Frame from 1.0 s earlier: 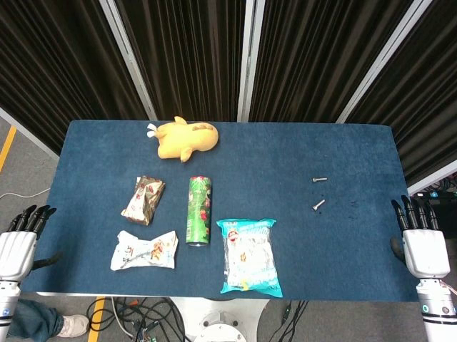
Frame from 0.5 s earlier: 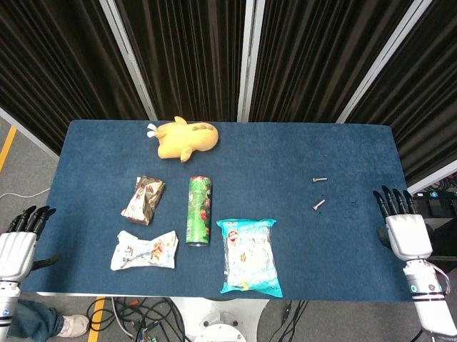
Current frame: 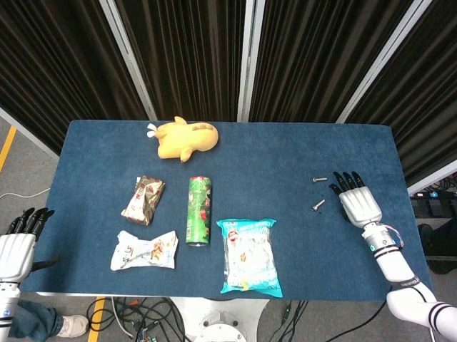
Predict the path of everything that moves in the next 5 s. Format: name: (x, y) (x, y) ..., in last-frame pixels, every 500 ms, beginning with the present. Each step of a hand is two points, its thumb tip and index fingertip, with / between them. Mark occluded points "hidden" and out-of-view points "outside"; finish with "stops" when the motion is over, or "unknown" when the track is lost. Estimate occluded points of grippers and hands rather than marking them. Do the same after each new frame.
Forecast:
right robot hand: (341, 207)/(330, 185) (327, 204)/(319, 192) (325, 204)/(319, 195) (327, 207)/(323, 202) (328, 209)/(323, 203) (328, 209)/(325, 204) (327, 206)/(323, 201) (324, 206)/(319, 200) (321, 207)/(316, 201) (320, 207)/(314, 201) (326, 207)/(312, 188)

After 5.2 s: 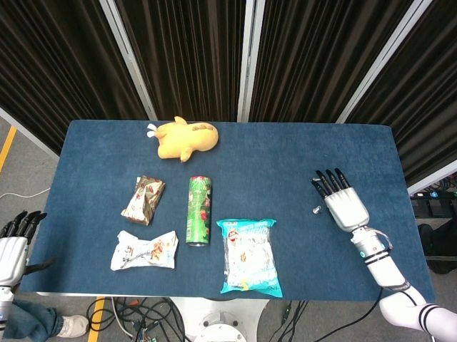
silver bolt: (319, 180) (319, 180) (319, 180) (319, 180) (320, 182) (320, 184) (320, 184) (316, 184) (311, 184) (308, 184) (306, 185)
right robot hand: (329, 207)/(311, 181) (337, 197)/(328, 169) (331, 188)/(325, 168) (327, 185)/(322, 173) (326, 184)/(323, 178) (326, 185)/(323, 179) (326, 184)/(323, 178) (323, 183)/(320, 177) (318, 183)/(315, 177) (314, 183)/(310, 177) (311, 184)/(306, 178)

